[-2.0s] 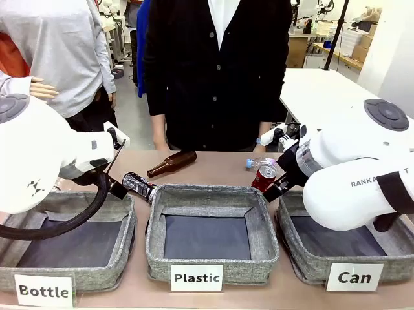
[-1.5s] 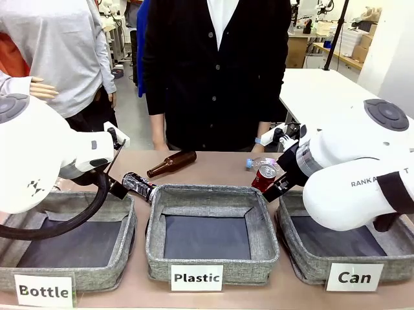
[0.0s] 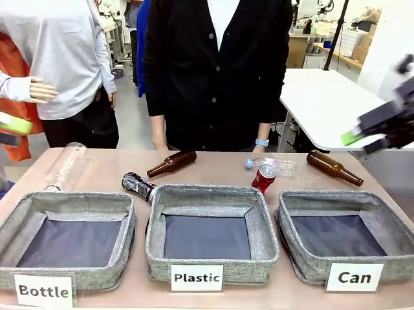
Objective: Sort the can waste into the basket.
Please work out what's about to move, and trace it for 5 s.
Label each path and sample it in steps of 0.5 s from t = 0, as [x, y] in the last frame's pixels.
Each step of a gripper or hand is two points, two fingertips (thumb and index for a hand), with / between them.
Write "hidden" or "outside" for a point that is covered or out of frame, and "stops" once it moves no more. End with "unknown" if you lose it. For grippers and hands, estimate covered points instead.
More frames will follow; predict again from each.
brown glass bottle: [173, 163] [173, 163] [173, 163] [180, 152] [190, 138] [184, 125] [132, 153] [73, 214] [56, 244] [58, 250] [58, 250]
hand on the left: [168, 156]/[162, 164] [175, 151]/[169, 158] [181, 146]/[175, 152] [185, 136]/[182, 147] [189, 124]/[190, 142] [188, 113]/[191, 132] [145, 151]/[130, 149] [89, 216]/[65, 205] [116, 201]/[100, 197] [192, 134]/[186, 139] [179, 144]/[173, 150]
hand on the right: [251, 158]/[256, 166] [250, 157]/[255, 166] [250, 157]/[254, 165] [249, 156]/[254, 165] [249, 156]/[253, 164] [248, 155]/[253, 164] [246, 154]/[251, 162] [246, 152]/[250, 159] [251, 152]/[256, 159] [261, 154]/[266, 161] [253, 153]/[258, 161]
robot's left gripper: [18, 128]/[13, 141] outside outside outside outside outside outside outside outside outside outside
robot's right gripper: [369, 152]/[348, 139] outside outside outside [344, 150]/[331, 149] [329, 157]/[315, 158] [329, 157]/[321, 161] [303, 155]/[299, 169] [285, 163]/[281, 177] [282, 164]/[278, 178] [279, 167]/[280, 183]

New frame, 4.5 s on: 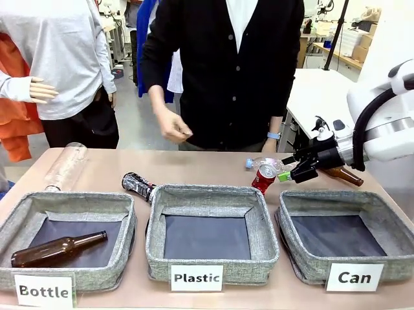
crushed red can: [263, 180] [263, 180] [263, 180] [263, 180] [263, 180] [262, 179] [269, 167] [308, 155] [372, 171] [396, 181] [373, 186]
small plastic bottle with blue cap: [272, 166] [272, 166] [272, 166] [272, 166] [272, 166] [272, 166] [271, 165] [262, 161] [243, 155] [233, 168] [218, 214]
hand on the left: [192, 134]/[186, 139] [179, 144]/[173, 150] [167, 154]/[161, 162] [162, 155]/[156, 164] [161, 156]/[156, 164] [166, 155]/[161, 163] [171, 153]/[166, 162] [172, 152]/[167, 160] [171, 151]/[166, 159] stops
hand on the right: [261, 154]/[266, 161] [253, 153]/[258, 161] [245, 152]/[250, 160] [243, 152]/[248, 160] [244, 151]/[248, 157] [246, 148]/[254, 155] [251, 151]/[266, 162] [253, 155]/[262, 165] [252, 157]/[245, 167] [255, 173]/[237, 185] [256, 194]/[240, 212]
robot's left gripper: outside outside outside/[2, 201] stops
robot's right gripper: [282, 164]/[278, 178] [279, 167]/[280, 183] [279, 169]/[280, 185] [273, 172]/[275, 188] [263, 175]/[265, 190] [255, 184]/[255, 187] [258, 172]/[259, 178] [300, 144]/[303, 149] [391, 193]/[397, 199] [397, 174]/[398, 181] [364, 182]/[366, 191]

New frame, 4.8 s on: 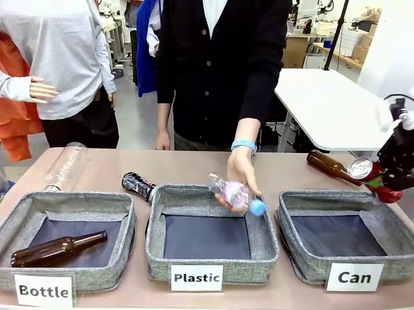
brown glass bottle: [333, 168] [333, 168] [333, 168] [333, 168] [333, 168] [333, 168] [333, 168] [332, 168] [330, 168] [290, 150] [240, 129]
crushed red can: [375, 180] [371, 196] [336, 229] stops
small plastic bottle with blue cap: [235, 193] [192, 244] [180, 239] stops
hand on the left: [169, 148]/[166, 156] [168, 149]/[164, 157] [168, 152]/[162, 161] [162, 156]/[157, 164] [159, 156]/[154, 164] [158, 156]/[152, 164] [160, 155]/[154, 164] [166, 154]/[160, 163] [172, 153]/[166, 162] [194, 139]/[193, 151] [221, 121]/[224, 139]
hand on the right: [260, 195]/[241, 211] [249, 192]/[238, 214] [240, 154]/[224, 152] [248, 152]/[252, 159] [244, 153]/[249, 160] [243, 152]/[248, 160] [252, 152]/[258, 158] [285, 160]/[298, 166] [318, 168]/[339, 173] [289, 149]/[299, 159] [244, 123]/[240, 139]
robot's left gripper: outside/[0, 199] outside/[1, 199] outside/[1, 199] outside/[1, 199] outside/[1, 199] outside/[1, 199] outside/[1, 199] outside/[1, 199] [18, 162]/[17, 184] [99, 150]/[75, 162] [100, 145]/[75, 157]
robot's right gripper: [368, 177]/[369, 185] [369, 175]/[377, 202] [367, 178]/[374, 203] [345, 180]/[352, 195] [333, 149]/[333, 136] [331, 149]/[330, 133] stops

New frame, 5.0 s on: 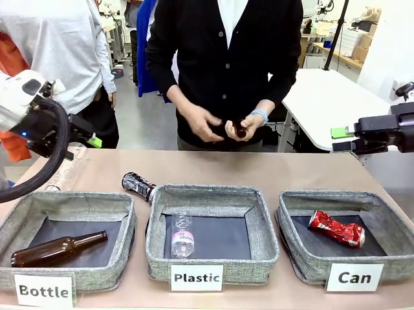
brown glass bottle: [240, 129] [217, 132] [152, 160] [84, 196] [55, 223] [56, 232] stops
hand on the left: [221, 121]/[224, 139] [226, 120]/[217, 139] [159, 154]/[140, 163] [96, 191]/[67, 194] [76, 216]/[46, 216] [111, 196]/[94, 194] [176, 139]/[173, 146] [164, 154]/[158, 162] [166, 152]/[161, 160] [178, 142]/[172, 149] [117, 161]/[94, 159]
hand on the right: [244, 123]/[240, 139] [228, 134]/[230, 143] [247, 144]/[251, 151] [258, 150]/[261, 155] [256, 150]/[259, 153] [250, 150]/[254, 155] [241, 152]/[246, 160] [239, 153]/[244, 160] [242, 153]/[247, 161] [246, 154]/[251, 162] [250, 155]/[255, 163]
robot's left gripper: [100, 145]/[75, 157] [129, 160]/[113, 152] [107, 171]/[111, 153] outside outside outside [23, 162]/[28, 145] [119, 176]/[120, 157] [123, 175]/[125, 157] [118, 178]/[134, 159] [94, 167]/[113, 144]

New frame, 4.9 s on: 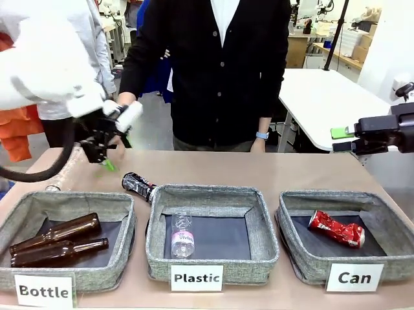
large clear plastic bottle: [66, 167] [71, 167] [125, 149] [193, 137] [225, 166] [230, 211] [218, 232] stops
hand on the left: [121, 160]/[100, 158] [101, 165]/[68, 162] [134, 142]/[122, 153] [191, 121]/[197, 150] [226, 148]/[218, 177] [238, 187]/[232, 205] [228, 184]/[224, 196] [204, 154]/[198, 163] [167, 155]/[162, 163] stops
hand on the right: [250, 155]/[254, 163] [251, 155]/[256, 162] [251, 155]/[256, 163] [251, 156]/[256, 163] [252, 155]/[257, 163] [254, 153]/[258, 161] [253, 154]/[257, 161] [246, 154]/[251, 162] [240, 154]/[245, 161] stops
robot's left gripper: [109, 169]/[127, 148] outside/[20, 157] outside outside/[6, 165] [78, 160]/[93, 139] [101, 162]/[119, 147] [46, 191]/[70, 166] [42, 201]/[67, 173] [109, 170]/[131, 153] [133, 180]/[154, 169] [135, 194]/[156, 185]

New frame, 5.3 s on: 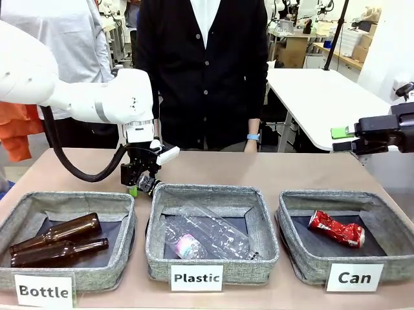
crushed black can: [144, 183] [145, 182] [142, 187] [140, 185] [114, 157] [85, 172] [82, 183] [137, 180] [237, 181] [340, 191] [349, 192]
hand on the left: [165, 156]/[160, 164] [168, 155]/[163, 163] [182, 155]/[177, 163] [191, 155]/[186, 163] [187, 155]/[181, 163] [181, 155]/[176, 163] [179, 155]/[174, 163] [178, 155]/[173, 163] [177, 155]/[172, 163] [177, 155]/[172, 163] outside
hand on the right: [243, 156]/[248, 163] [248, 156]/[252, 163] [257, 156]/[262, 164] [265, 159]/[270, 167] [262, 161]/[267, 169] [256, 161]/[261, 169] [253, 159]/[258, 167] [252, 158]/[257, 166] outside outside outside
robot's left gripper: [134, 196]/[154, 186] [134, 198]/[152, 188] [139, 198]/[150, 191] [140, 195]/[148, 190] [124, 157]/[130, 150] [87, 197]/[95, 185] [87, 203]/[94, 191] [122, 201]/[128, 189] [261, 168]/[262, 156] [369, 199]/[363, 188] [356, 207]/[352, 196]
robot's right gripper: [332, 148]/[331, 133] [332, 148]/[331, 133] [332, 148]/[331, 133] [332, 148]/[331, 133] [332, 148]/[331, 133] [332, 148]/[331, 133] [332, 148]/[331, 133] [336, 146]/[334, 132] outside/[406, 155] outside outside

